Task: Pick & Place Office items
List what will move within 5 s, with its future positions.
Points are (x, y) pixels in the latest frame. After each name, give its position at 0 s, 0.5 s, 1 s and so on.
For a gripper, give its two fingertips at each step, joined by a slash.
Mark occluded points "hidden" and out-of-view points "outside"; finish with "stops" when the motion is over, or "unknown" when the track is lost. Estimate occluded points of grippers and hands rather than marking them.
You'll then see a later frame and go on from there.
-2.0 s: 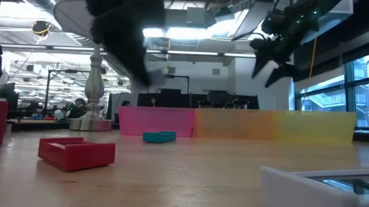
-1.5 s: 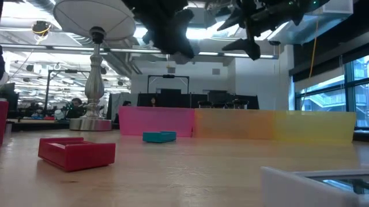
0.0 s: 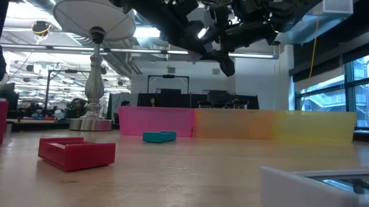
gray plastic box: (196, 51) (237, 66) (277, 82) hidden hidden hidden hidden hidden hidden hidden hidden
tall red box: (3, 122) (3, 122) (3, 122) (3, 122) (3, 122) (3, 122) (3, 122) (3, 122) (3, 122) (2, 122) (35, 110)
robot's left gripper: (197, 50)/(205, 52) (197, 48)/(208, 48) (193, 54)/(207, 50) (192, 53)/(206, 50) (192, 54)/(206, 50) (193, 56)/(208, 49) (137, 61)/(154, 46) (49, 57)/(84, 50) outside/(45, 80) outside/(11, 121) outside/(14, 119)
robot's right gripper: (191, 48)/(195, 59) (204, 60)/(207, 67) (272, 88)/(277, 90) (284, 115)/(289, 114) (282, 122)/(287, 120) (279, 113)/(288, 109) (269, 74)/(279, 73) (268, 67)/(278, 67) (262, 66)/(272, 67) stops

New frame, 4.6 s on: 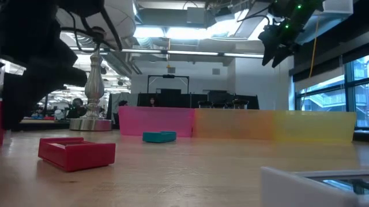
tall red box: (2, 122) (44, 107) (163, 26) hidden hidden hidden hidden hidden (252, 49) (283, 104) hidden
robot's left gripper: outside/(6, 128) (36, 104)/(51, 106) (158, 28)/(166, 22) outside outside outside outside outside (190, 16)/(203, 3) (188, 24)/(202, 11) (187, 25)/(201, 13)
robot's right gripper: (262, 66)/(272, 67) (260, 65)/(270, 68) (235, 21)/(235, 36) outside outside outside outside outside (249, 43)/(250, 49) (281, 100)/(284, 102) (280, 115)/(284, 117)

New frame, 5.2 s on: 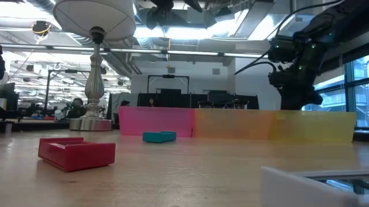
pale green hourglass: hidden hidden hidden hidden hidden hidden hidden hidden hidden (96, 50) (178, 12)
robot's left gripper: (188, 24)/(201, 12) (195, 32)/(207, 16) (155, 57)/(170, 34) (39, 44)/(64, 35) outside outside outside outside outside (102, 41)/(117, 31) (163, 16)/(173, 3)
robot's right gripper: (282, 119)/(286, 121) (276, 118)/(282, 121) (260, 100)/(265, 103) (245, 71)/(250, 75) (244, 70)/(249, 74) (244, 69)/(249, 74) (244, 69)/(249, 73) (244, 69)/(249, 74) (244, 69)/(249, 73) (232, 47)/(233, 56) (217, 11)/(216, 21)

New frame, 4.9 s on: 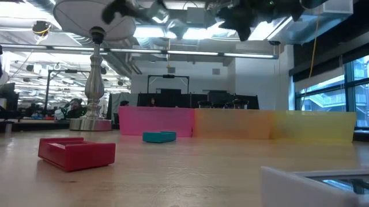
pale green hourglass: (168, 21) hidden hidden hidden hidden hidden hidden (225, 105) (218, 107) (215, 114) (221, 117)
robot's left gripper: (154, 23)/(166, 11) outside outside outside outside outside (187, 16)/outside (185, 21)/(196, 3) stops
robot's right gripper: (219, 19)/(218, 28) outside outside outside outside outside (222, 11)/(220, 25) (227, 81)/(232, 86) (217, 94)/(222, 96) (215, 105)/(219, 105) (218, 110)/(221, 109)

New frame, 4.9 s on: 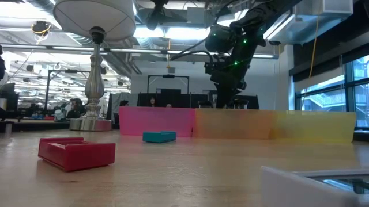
small teal box: (159, 137) (159, 137) (159, 137) (159, 137) (159, 137) (159, 137) (159, 137) (159, 137) (159, 137) (161, 127) (170, 60)
robot's left gripper: (187, 21)/(199, 2) (188, 20)/(199, 1) (188, 20)/(199, 1) (193, 18)/outside (174, 45)/(189, 26) (156, 101)/(177, 92) (153, 117)/(175, 114) (150, 118)/(169, 119) (140, 145)/(163, 148) (150, 131)/(162, 130) (162, 66)/(173, 62)
robot's right gripper: (217, 110)/(221, 109) (219, 111)/(222, 110) (219, 111)/(222, 109) (217, 95)/(222, 92) (217, 73)/(220, 74) (224, 74)/(225, 75) stops

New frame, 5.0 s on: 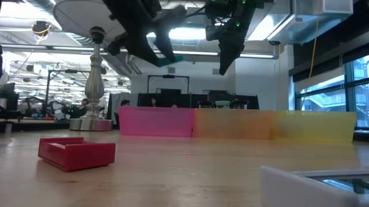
robot's left gripper: (162, 66)/(173, 62) (160, 109)/(170, 107) (153, 127)/(163, 127) (156, 127)/(169, 125) (167, 118)/(180, 115) (160, 60)/(175, 50) (157, 28)/(173, 10) (38, 21)/outside (11, 23)/outside outside outside
robot's right gripper: (221, 74)/(222, 75) (221, 74)/(222, 75) (221, 74)/(222, 75) (221, 74)/(222, 75) (221, 74)/(222, 75) (226, 75)/(227, 76) (220, 73)/(221, 74) (214, 67)/(221, 73) (212, 63)/(221, 71) stops

